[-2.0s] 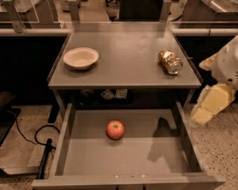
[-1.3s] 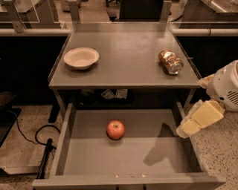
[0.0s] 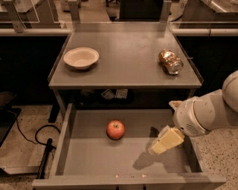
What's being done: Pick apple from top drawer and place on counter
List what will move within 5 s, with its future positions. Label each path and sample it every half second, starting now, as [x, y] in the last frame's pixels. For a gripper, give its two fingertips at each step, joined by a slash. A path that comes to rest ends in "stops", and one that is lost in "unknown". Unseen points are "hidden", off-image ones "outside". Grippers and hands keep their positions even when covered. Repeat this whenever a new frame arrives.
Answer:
robot gripper: [151, 152]/[170, 103] [141, 153]/[162, 107] [135, 152]/[155, 110] [131, 150]/[150, 111] [127, 150]/[148, 112] [115, 145]/[136, 111] [110, 144]/[132, 111] [107, 145]/[130, 112] [104, 145]/[127, 113] [104, 143]/[125, 115] [105, 138]/[122, 117]

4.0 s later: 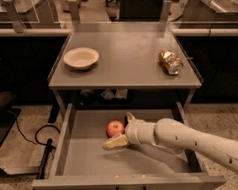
red apple: [116, 130] [116, 130] [116, 129] [116, 128] [118, 125] [121, 116] [123, 111] [124, 101] [125, 80] [123, 75] [119, 68]
robot gripper: [104, 145]/[127, 113] [104, 143]/[125, 115] [105, 138]/[122, 117] [106, 135]/[120, 119] [109, 131]/[123, 115] [111, 123]/[126, 107] [112, 118]/[128, 101] [112, 109]/[130, 92] [112, 88]/[131, 70] [111, 83]/[129, 66] [107, 76]/[126, 59]

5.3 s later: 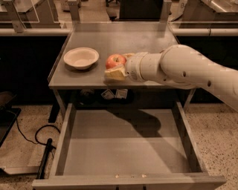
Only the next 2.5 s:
red apple: [116, 64] [114, 65] [118, 64] [121, 63] stops
robot gripper: [105, 72]/[123, 55] [104, 73]/[122, 56] [108, 71]/[125, 55] [111, 70]/[128, 55] stops

